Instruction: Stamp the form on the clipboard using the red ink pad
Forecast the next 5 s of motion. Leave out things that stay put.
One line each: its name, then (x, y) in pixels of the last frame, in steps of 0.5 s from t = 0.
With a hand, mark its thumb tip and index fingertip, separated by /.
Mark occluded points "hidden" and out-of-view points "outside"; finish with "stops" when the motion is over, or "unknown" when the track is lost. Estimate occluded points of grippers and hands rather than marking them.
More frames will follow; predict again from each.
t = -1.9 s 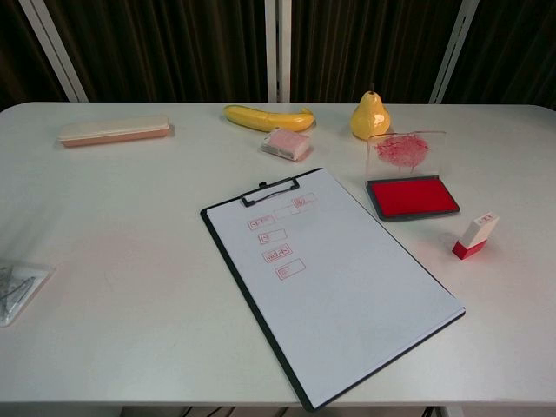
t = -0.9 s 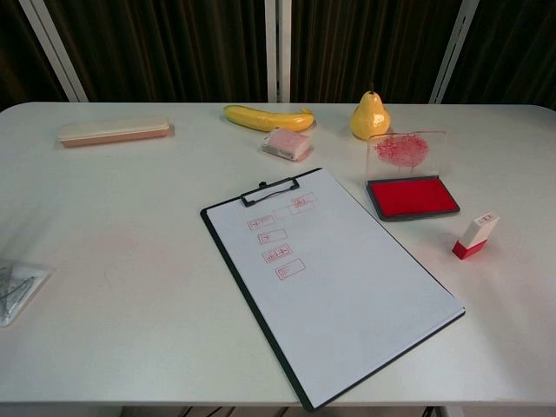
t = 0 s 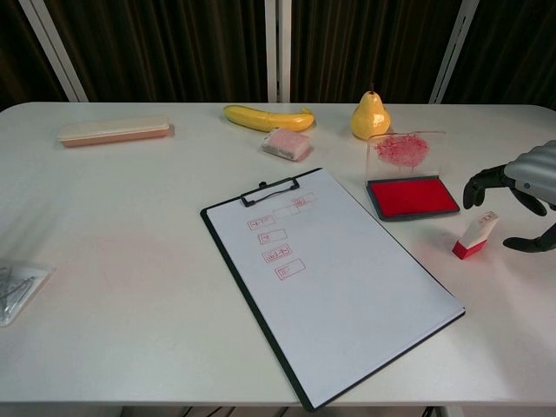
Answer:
white and red rubber stamp: (475, 236) (475, 236) (475, 235) (474, 235) (466, 198) (435, 174) (431, 181) (423, 160) (360, 202) (318, 241) (297, 271)
right robot hand: (504, 242)/(467, 207) (483, 242)/(462, 219) (479, 236)/(469, 223) (478, 235)/(469, 224) (467, 200)/(460, 187) (435, 173)/(428, 161) (430, 182)/(423, 170) (425, 160)/(418, 146) (365, 204)/(353, 191) (323, 243)/(309, 232) (302, 272)/(289, 262)

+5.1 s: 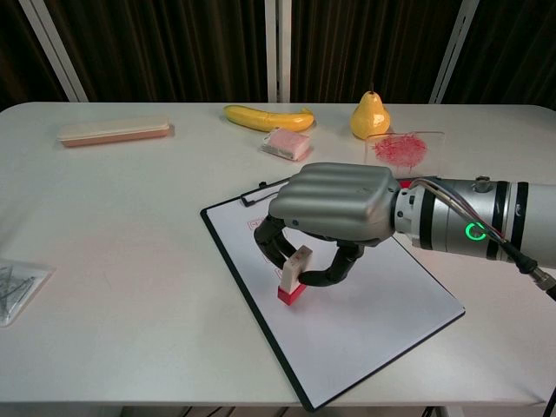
white and red rubber stamp: (295, 275) (294, 282) (294, 286) (295, 287) (290, 224) (419, 206) (468, 214) (467, 229) (471, 236) stops
right robot hand: (299, 277)/(286, 267) (299, 284)/(285, 274) (297, 290)/(283, 279) (298, 294)/(285, 283) (293, 230)/(280, 218) (420, 212)/(409, 199) (469, 219)/(460, 206) (468, 235)/(460, 222) (472, 241)/(462, 228) (475, 239)/(452, 224) (484, 236)/(456, 220)

